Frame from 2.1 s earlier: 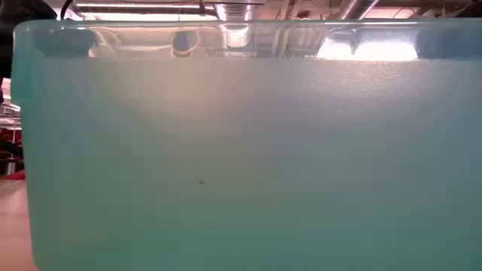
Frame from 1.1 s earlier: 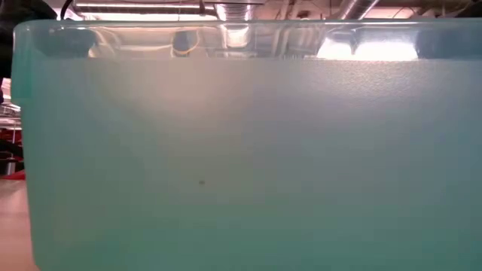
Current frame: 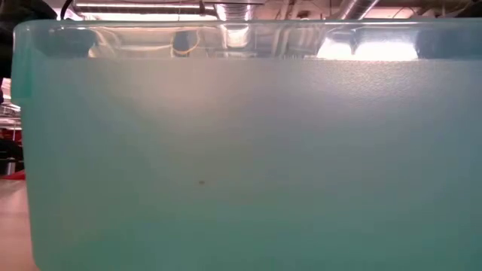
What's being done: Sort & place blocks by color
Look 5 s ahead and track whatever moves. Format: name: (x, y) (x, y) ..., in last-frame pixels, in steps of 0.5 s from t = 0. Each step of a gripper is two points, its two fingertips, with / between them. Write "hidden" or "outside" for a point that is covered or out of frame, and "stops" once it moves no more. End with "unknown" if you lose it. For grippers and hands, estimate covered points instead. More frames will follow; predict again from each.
left gripper: (95, 38)/(87, 48) (105, 64)/(94, 68) (125, 61)/(114, 66) (144, 41)/(134, 46) (156, 32)/(148, 40) (167, 26)/(159, 42) (178, 20)/(171, 44) stops
right gripper: (416, 41)/(426, 53) (416, 41)/(426, 53) (396, 41)/(410, 53) (355, 35)/(383, 54) (331, 29)/(373, 56) (322, 37)/(366, 64) (313, 45)/(358, 72) (339, 105)/(384, 109) (353, 127)/(398, 127) (342, 121)/(387, 121) (331, 135)/(373, 135)

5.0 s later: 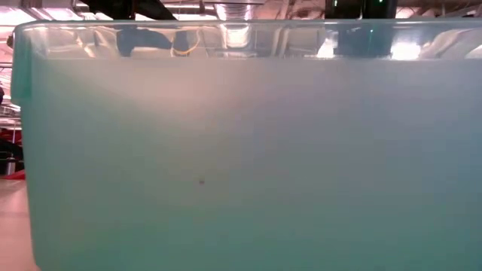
left gripper: (178, 20)/(171, 44) (176, 21)/(171, 44) (176, 22)/(171, 44) (173, 30)/(168, 49) (171, 40)/(164, 55) (164, 55)/(150, 66) (142, 90)/(114, 93) (100, 123)/(65, 123) (76, 151)/(35, 150) (62, 167)/(23, 164) (60, 169)/(32, 169)
right gripper: (331, 135)/(373, 135) (322, 154)/(360, 154) (320, 164)/(352, 164) (320, 158)/(347, 158) (320, 149)/(343, 149) (300, 134)/(323, 134) (271, 123)/(294, 123) (256, 120)/(279, 120) (257, 120)/(279, 120) (260, 120)/(282, 120) (261, 121)/(283, 121)

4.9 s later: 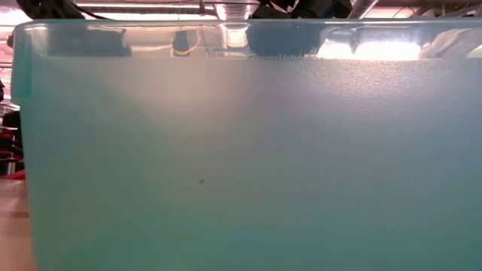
left gripper: (53, 172)/(24, 172) (87, 161)/(63, 161) (122, 150)/(101, 150) (151, 146)/(131, 146) (169, 154)/(147, 154) (169, 164)/(147, 164) (181, 158)/(139, 158) (173, 112)/(137, 115) (167, 77)/(133, 87) (163, 49)/(128, 69) (162, 38)/(127, 62)
right gripper: (260, 120)/(282, 120) (264, 122)/(287, 122) (269, 123)/(291, 123) (271, 124)/(294, 124) (271, 124)/(294, 124) (271, 124)/(294, 124) (271, 124)/(294, 124) (309, 122)/(334, 122) outside outside outside

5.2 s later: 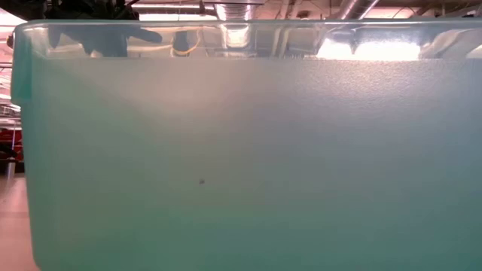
left gripper: (162, 38)/(127, 62) (163, 41)/(127, 63) (164, 39)/(127, 62) (163, 36)/(133, 61) (160, 31)/(144, 58) (160, 29)/(148, 57) (162, 30)/(142, 58) (165, 33)/(137, 59) (167, 38)/(131, 62) (168, 42)/(130, 64) (168, 45)/(129, 66)

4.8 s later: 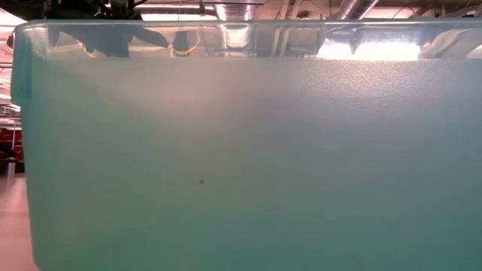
yellow block: hidden hidden (416, 39) (308, 13) (251, 13) (280, 11) (340, 205) (354, 216) stops
left gripper: (168, 44)/(130, 66) (167, 45)/(129, 66) (164, 46)/(128, 66) (162, 14)/(160, 49) (143, 13)/(129, 38) (134, 29)/(117, 49) (128, 30)/(117, 51) (113, 64)/(87, 68) (122, 95)/(91, 96) (124, 119)/(90, 119) (113, 135)/(79, 135)
right gripper: outside outside (402, 22)/(416, 60) (307, 3)/(313, 44) (242, 8)/(241, 48) (279, 2)/(262, 47) (313, 11)/(305, 54) (320, 0)/(335, 26) outside outside outside

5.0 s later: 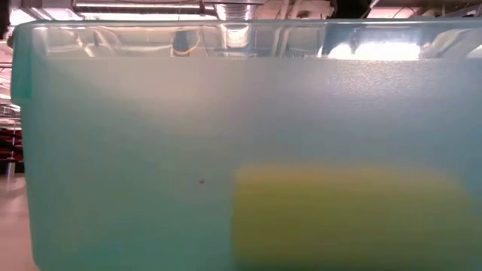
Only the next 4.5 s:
left gripper: (113, 135)/(79, 135) (113, 139)/(79, 139) (113, 139)/(79, 139) (113, 139)/(79, 139) (122, 135)/(88, 135) (178, 120)/(144, 123) (259, 104)/(228, 114) (308, 99)/(277, 118) (309, 59)/(299, 81) (312, 18)/(305, 31)
right gripper: outside (307, 2)/(324, 34) (307, 2)/(324, 34) (307, 2)/(324, 34) outside outside outside outside (368, 15)/(373, 34) (346, 10)/(361, 32)

